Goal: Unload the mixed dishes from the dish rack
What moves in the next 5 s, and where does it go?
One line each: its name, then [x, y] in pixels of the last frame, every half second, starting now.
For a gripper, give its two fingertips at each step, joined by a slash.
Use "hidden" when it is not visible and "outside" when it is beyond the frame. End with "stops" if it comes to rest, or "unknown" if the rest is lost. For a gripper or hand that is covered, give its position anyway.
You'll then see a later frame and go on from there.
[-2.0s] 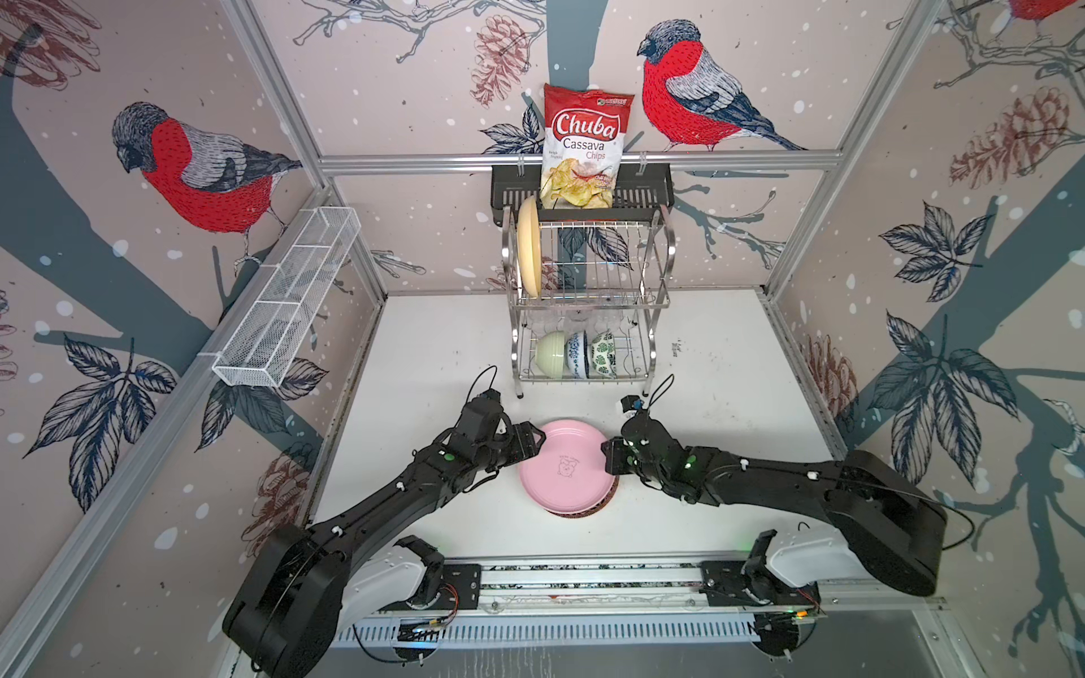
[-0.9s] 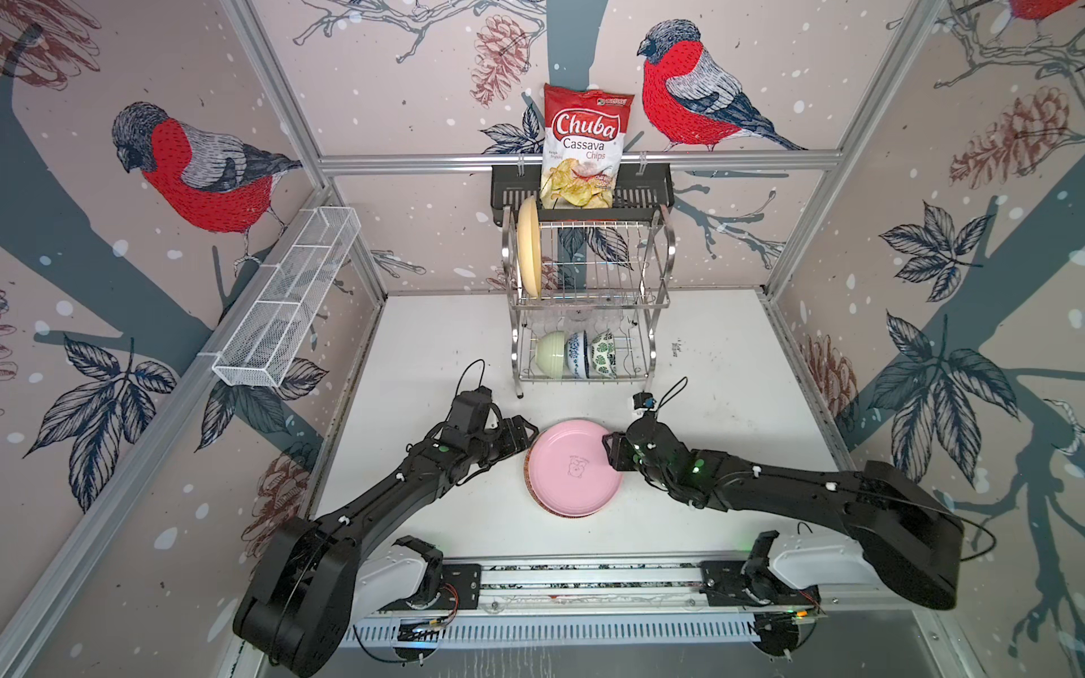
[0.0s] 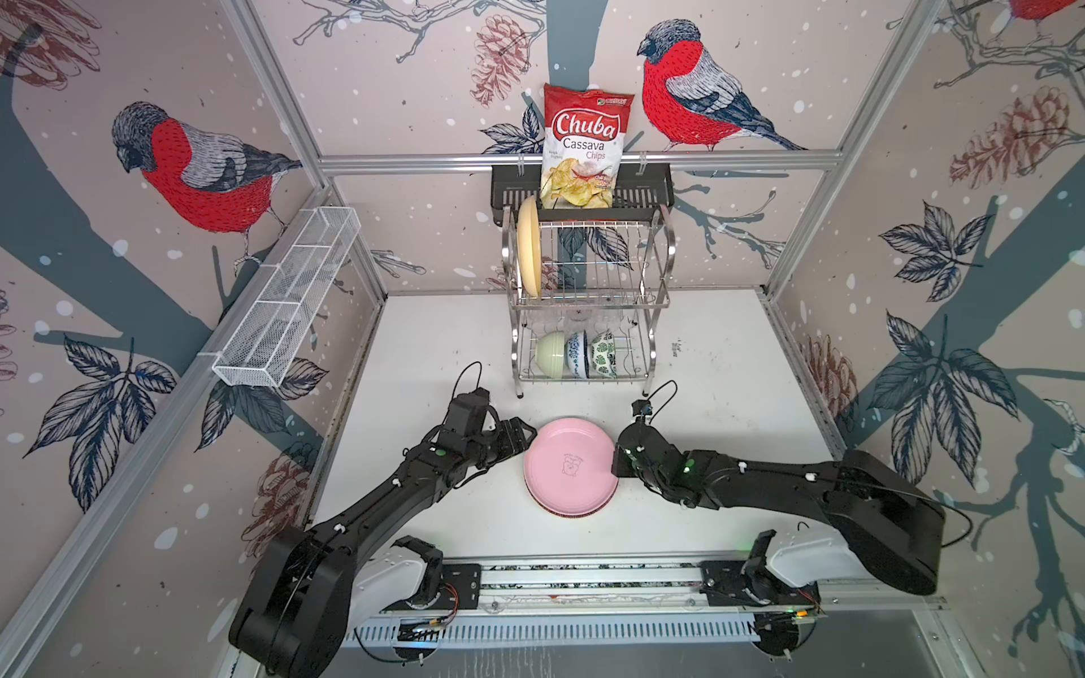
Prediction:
yellow plate: [529, 247] [529, 247] [529, 247] [529, 247] [529, 247] [529, 247] [531, 245] [535, 241] [538, 237] [543, 235] [548, 234]
robot's left gripper: [512, 444]/[536, 433] [507, 433]/[533, 422] [498, 421]/[524, 410] [493, 416]/[520, 405] [487, 408]/[514, 396] [482, 410]/[510, 398] stops
robot's right gripper: [616, 448]/[618, 448] [607, 386]/[614, 386] [583, 335]/[601, 332] [547, 291]/[568, 285] [517, 263]/[538, 256] [516, 257]/[536, 249] [519, 247]/[537, 240] [522, 246]/[534, 243] [524, 247]/[530, 245] [525, 248]/[532, 247] [530, 240]/[537, 239]

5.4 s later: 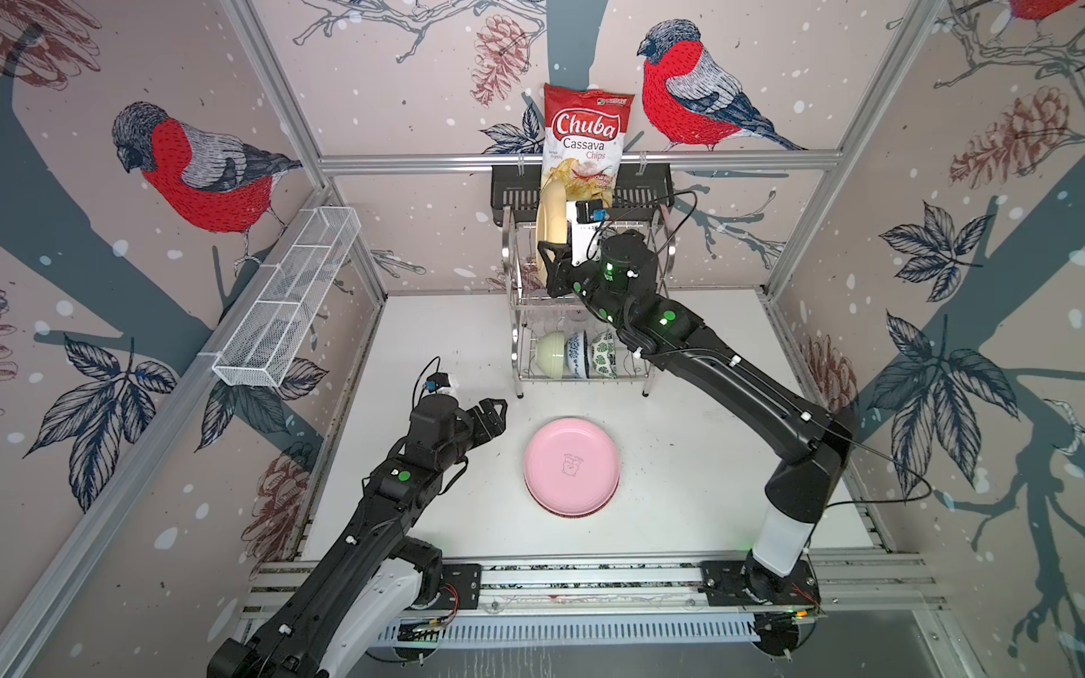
yellow plate: [553, 232] [582, 259] [596, 305] [572, 363] [550, 406] [542, 412] [545, 411] [546, 409] [542, 407] stops
robot's left gripper: [476, 416]/[504, 403] [465, 396]/[496, 382] [453, 388]/[488, 372] [434, 364]/[475, 349] [463, 361]/[503, 351] [501, 406]/[523, 402] [518, 399]/[522, 398] [518, 401]/[522, 400] [514, 397]/[519, 396] stops
robot's right gripper: [539, 244]/[546, 243] [577, 268]/[583, 267] [582, 326]/[589, 322] [563, 400]/[570, 394] [534, 444]/[538, 438] [526, 448]/[529, 442] [522, 440]/[529, 426] [488, 453]/[510, 422] [537, 408]/[557, 387] [578, 393]/[599, 390] [560, 391]/[573, 390]

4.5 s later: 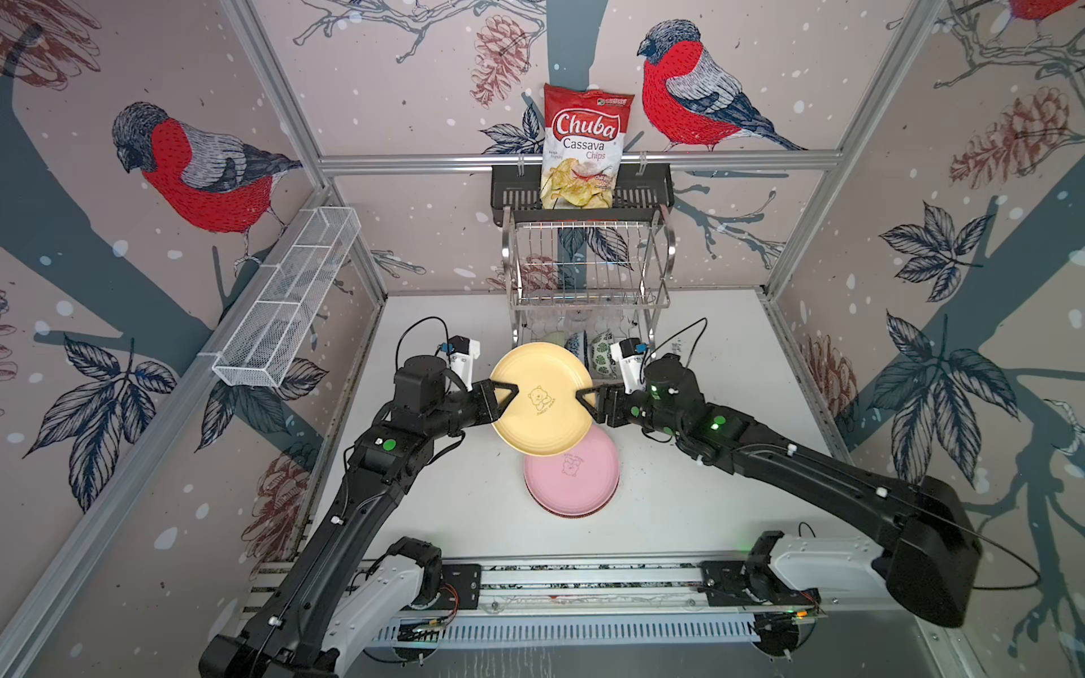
yellow plate: [541, 398] [538, 400] [551, 424] [565, 447] [570, 463] stops
robot's left gripper: [513, 390]/[517, 389] [512, 393]/[516, 392] [499, 397]/[518, 393] [499, 395]/[512, 392] [503, 430]/[524, 425] [512, 445]/[534, 440] [519, 454]/[532, 451] [519, 462]/[530, 458] [520, 453]/[530, 451] stops
robot's right gripper: [576, 395]/[596, 392] [561, 390]/[571, 389] [577, 398]/[579, 398] [602, 434]/[605, 434] [605, 447]/[608, 447] [607, 446]/[609, 446] [606, 449]/[609, 449] [603, 450]/[614, 449] [616, 442]/[631, 442] [624, 451]/[625, 451] [620, 448]/[621, 448]

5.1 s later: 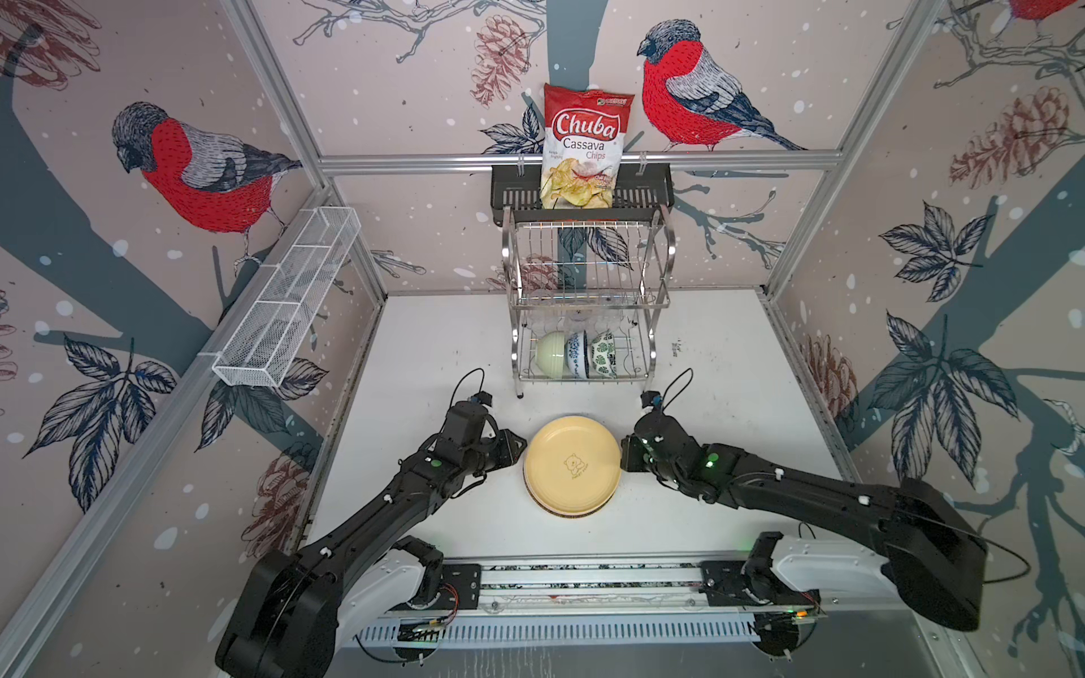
green leaf-patterned bowl: [604, 354] [604, 354] [604, 354] [604, 354] [604, 354] [604, 354] [606, 354] [608, 354] [610, 354] [613, 350] [619, 370]
robot's left gripper: [519, 445]/[526, 443] [496, 414]/[515, 409] [498, 381]/[515, 375] [511, 358]/[523, 354] [516, 355]/[521, 354] [516, 356]/[521, 355] [517, 356]/[523, 356] [519, 357]/[524, 356] [521, 359]/[526, 358] [521, 359]/[526, 359] [510, 356]/[523, 353]
robot's right gripper: [622, 442]/[624, 442] [627, 416]/[632, 416] [621, 377]/[623, 377] [618, 373]/[621, 373] [606, 360]/[616, 359] [598, 348]/[608, 348] [594, 345]/[598, 345] [597, 346]/[599, 346] [599, 344]/[601, 345] [603, 335]/[605, 335] [607, 361]/[609, 361]

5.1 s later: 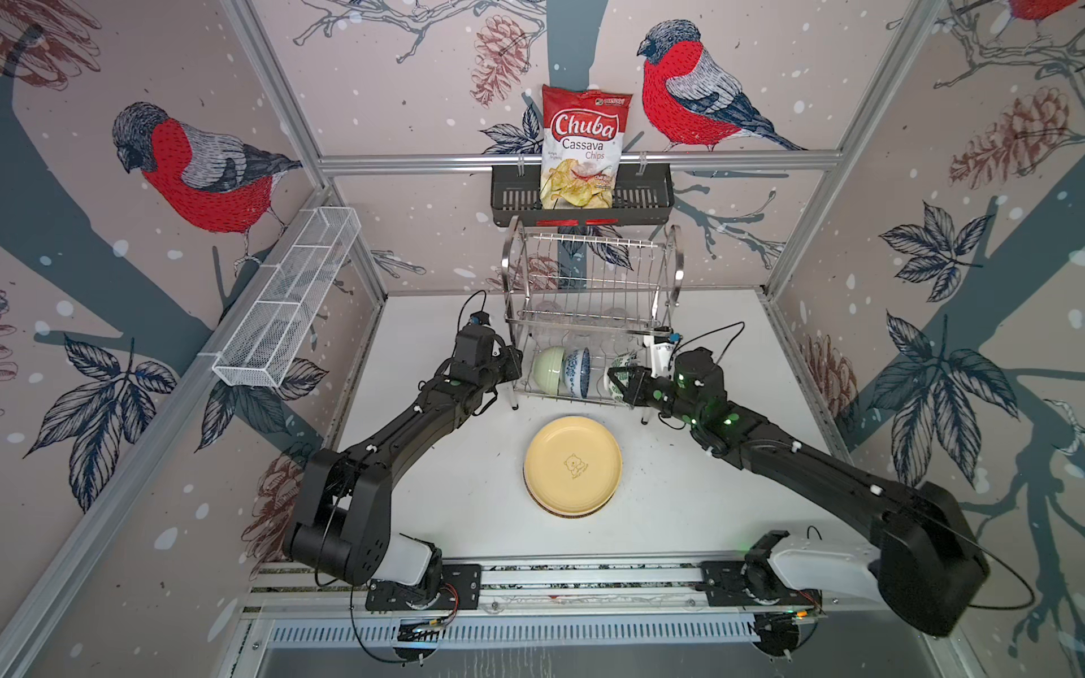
green leaf-patterned bowl: [621, 375] [636, 386] [646, 361] [632, 349] [625, 358] [627, 373] [612, 390] [585, 411] [556, 432] [548, 430] [542, 427]
two-tier metal dish rack: [592, 317] [595, 322] [605, 307] stops
robot's left gripper: [509, 357]/[522, 354] [512, 359]/[519, 357] [522, 346]/[525, 345] [526, 337]/[529, 336] [527, 338]/[530, 337] [524, 344]/[527, 343] [518, 351]/[522, 350] [491, 379]/[518, 372] [511, 397]/[542, 394] [513, 426]/[541, 423] [523, 429]/[531, 428]
robot's right gripper: [609, 371]/[611, 371] [621, 380]/[623, 380] [632, 356]/[634, 356] [620, 348]/[622, 348] [615, 359]/[617, 359] [620, 371]/[622, 371] [601, 386]/[603, 385] [567, 426]/[570, 424] [532, 477]/[534, 473] [529, 459]/[531, 454] [523, 458]/[524, 454]

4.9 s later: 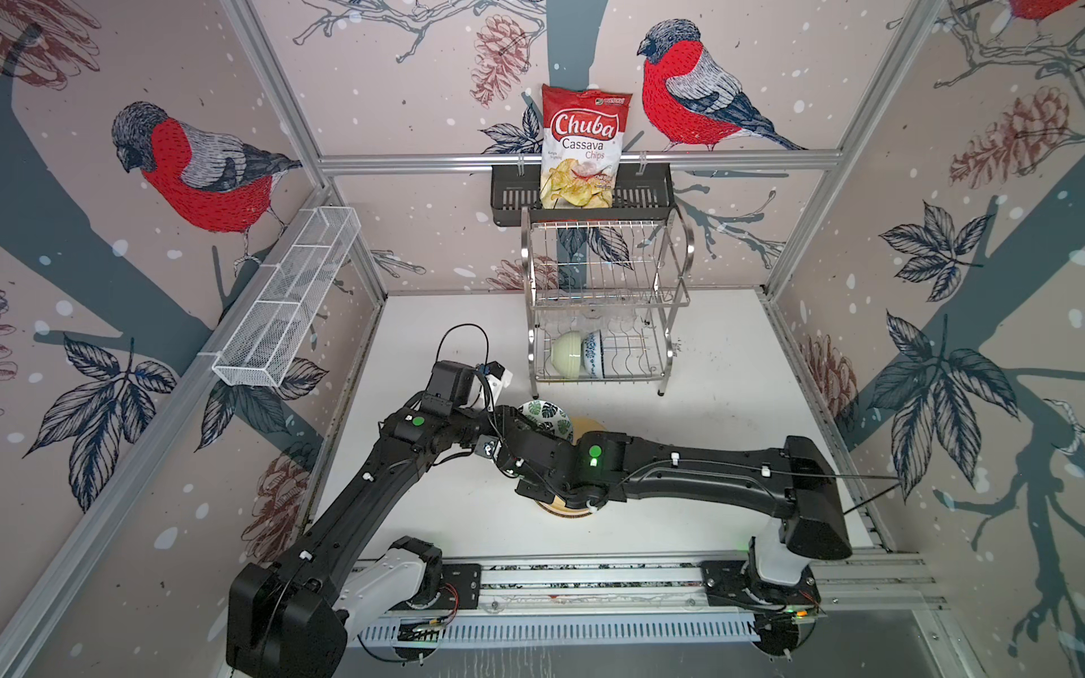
green leaf-patterned bowl: [544, 427] [535, 424] [534, 425] [534, 427] [531, 432] [530, 436] [548, 439] [620, 421] [667, 413] [672, 419] [669, 428]
robot's left gripper: [524, 430]/[535, 429] [518, 427]/[521, 426] [526, 431]/[528, 431] [520, 430]/[522, 429] [516, 434]/[518, 433] [512, 435]/[515, 435] [509, 425]/[535, 419] [516, 395]/[543, 387] [520, 386]/[546, 375] [505, 390]/[532, 379] [498, 392]/[525, 380]
robot's right gripper: [523, 459]/[525, 454] [517, 457]/[519, 450] [512, 458]/[525, 435] [565, 399]/[587, 387] [533, 401]/[552, 391] [540, 422]/[542, 421] [559, 427]/[562, 426] [634, 414]/[638, 413] [693, 412]/[696, 413] [681, 435]/[685, 436] [681, 439]/[684, 441]

